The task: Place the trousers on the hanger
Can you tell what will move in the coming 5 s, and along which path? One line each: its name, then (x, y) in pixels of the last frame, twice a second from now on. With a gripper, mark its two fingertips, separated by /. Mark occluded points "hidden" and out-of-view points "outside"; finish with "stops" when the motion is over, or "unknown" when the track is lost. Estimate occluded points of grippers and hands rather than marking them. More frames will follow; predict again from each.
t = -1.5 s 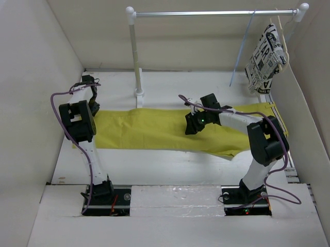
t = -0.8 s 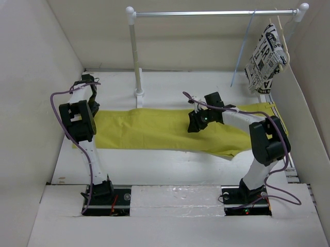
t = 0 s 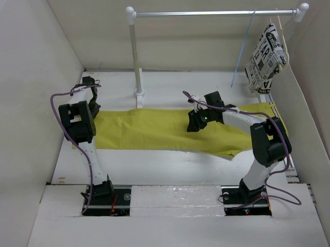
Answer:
robot's left gripper: (92, 119)/(93, 118) (87, 113)/(88, 112) (90, 116)/(92, 115) (92, 111)/(97, 108) (114, 132)/(118, 130) (113, 132)/(116, 131) (112, 134)/(115, 132) (110, 135)/(113, 133) (107, 136)/(110, 135) (106, 137)/(109, 135) (133, 110)/(137, 109)
robot's right gripper: (187, 131)/(190, 128) (189, 128)/(192, 126) (193, 125)/(195, 123) (187, 112)/(190, 109) (187, 117)/(191, 114) (186, 115)/(190, 113) (188, 118)/(191, 116) (191, 117)/(191, 117) (192, 110)/(192, 110) (193, 105)/(193, 105) (190, 108)/(195, 105)

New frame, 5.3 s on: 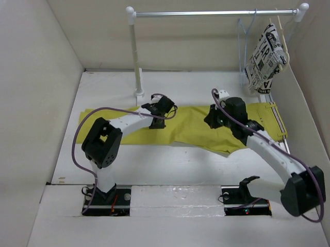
yellow trousers: (185, 126) (185, 126) (185, 126) (185, 126) (185, 126) (192, 128) (203, 129) (199, 128) (173, 127) (147, 128) (146, 127)
blue wire hanger: (244, 48) (246, 50) (246, 50) (246, 49) (246, 49) (247, 50) (245, 49) (241, 45) (238, 40) (250, 49) (244, 46)
robot's left gripper: (154, 126)/(158, 126) (133, 135)/(137, 134) (135, 133)/(138, 132) (143, 131)/(144, 130) (153, 132)/(154, 132) (150, 139)/(151, 139) (169, 145)/(170, 145) (190, 153)/(191, 153) (128, 98)/(129, 97) (82, 73)/(84, 72) (116, 113)/(120, 110)
robot's right gripper: (205, 119)/(205, 119) (254, 124)/(265, 132) (279, 129)/(285, 144) (276, 128)/(280, 142) (277, 125)/(278, 125) (288, 107)/(289, 108) (294, 89)/(295, 89) (241, 75)/(242, 75) (174, 65)/(175, 65) (104, 115)/(115, 106) (163, 124)/(169, 121)

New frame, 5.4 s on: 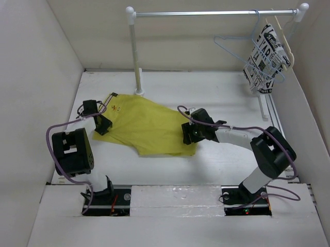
blue wire hanger: (251, 51) (244, 50) (249, 50) (242, 49) (240, 49) (238, 48) (238, 48) (241, 49) (241, 48) (237, 48) (235, 58)
robot's left gripper: (107, 131)/(110, 127) (105, 138)/(107, 136) (154, 104)/(155, 104) (152, 120)/(153, 120) (172, 100)/(176, 100) (179, 109)/(184, 110) (177, 112)/(182, 112) (177, 113)/(182, 114) (176, 113)/(182, 114) (177, 107)/(186, 108) (194, 77)/(205, 79)
robot's right gripper: (184, 142)/(192, 139) (190, 145)/(199, 141) (188, 127)/(188, 127) (186, 106)/(186, 106) (246, 38)/(265, 34) (230, 67)/(241, 66) (236, 63)/(241, 62) (229, 60)/(241, 61) (232, 59)/(237, 59) (235, 59)/(235, 59) (237, 68)/(237, 68)

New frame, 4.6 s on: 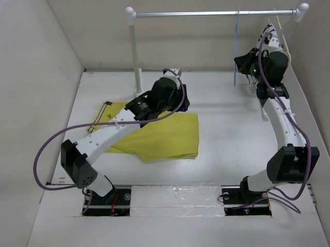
blue wire hanger: (236, 48) (235, 59) (212, 106) (209, 112) (197, 125) (192, 129) (195, 118) (196, 118) (199, 119) (198, 122) (198, 125)
robot's left gripper: (179, 102)/(189, 103) (197, 75)/(208, 76) (207, 92)/(217, 93) (205, 100)/(211, 101) (202, 122)/(203, 123) (202, 123)/(203, 123) (205, 108)/(206, 108) (205, 109)/(206, 109) (203, 107)/(208, 107) (201, 117)/(205, 116) (204, 117)/(205, 117)
robot's right gripper: (236, 58)/(236, 58) (236, 74)/(236, 74) (215, 108)/(215, 108) (213, 115)/(213, 115) (209, 133)/(210, 133) (202, 141)/(208, 139) (203, 134)/(210, 132) (198, 133)/(206, 131) (204, 129)/(204, 129) (208, 133)/(208, 133) (206, 135)/(210, 134)

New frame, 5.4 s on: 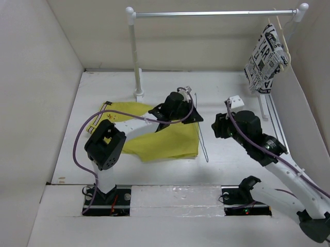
yellow trousers: (146, 132) (146, 132) (146, 132) (146, 132) (150, 132) (160, 132) (168, 134) (172, 135) (172, 133) (170, 130) (163, 126)
blue wire hanger: (199, 128) (199, 133) (197, 137) (194, 138) (190, 135) (183, 129) (174, 130) (170, 131) (171, 128) (173, 120) (176, 107)
robot's left gripper: (202, 120)/(203, 119) (202, 128)/(203, 128) (201, 133)/(202, 133) (197, 134)/(198, 134) (197, 132)/(198, 132) (184, 125)/(185, 125) (170, 126)/(171, 126) (167, 126)/(168, 126) (172, 121)/(173, 121) (173, 111)/(174, 111) (177, 97)/(179, 97)
robot's right gripper: (212, 125)/(220, 123) (206, 130)/(206, 130) (203, 132)/(204, 132) (196, 138)/(200, 137) (195, 137)/(195, 137) (211, 130)/(211, 130) (224, 132)/(224, 132) (224, 130)/(224, 130) (223, 128)/(223, 128) (219, 126)/(222, 126) (186, 110)/(195, 104)

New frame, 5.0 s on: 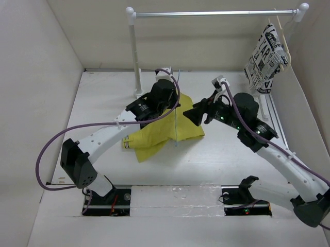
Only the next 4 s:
yellow trousers: (162, 126) (162, 125) (163, 118) (176, 106) (178, 102) (189, 88) (203, 84) (208, 82) (207, 82)
blue wire hanger: (176, 107) (177, 105) (179, 94) (186, 77) (188, 66) (197, 54) (211, 54) (215, 52) (215, 52)
robot's left gripper: (178, 97)/(179, 97) (178, 97)/(179, 97) (181, 81)/(187, 80) (180, 61)/(200, 60) (169, 51)/(191, 52) (148, 66)/(171, 66) (154, 96)/(174, 97) (138, 92)/(157, 89) (123, 87)/(143, 81)
robot's right gripper: (184, 111)/(193, 104) (171, 111)/(172, 111) (174, 100)/(174, 100) (180, 87)/(180, 87) (187, 76)/(187, 76) (200, 54)/(200, 54) (212, 51)/(212, 51) (218, 53)/(226, 55) (232, 71)/(249, 69)

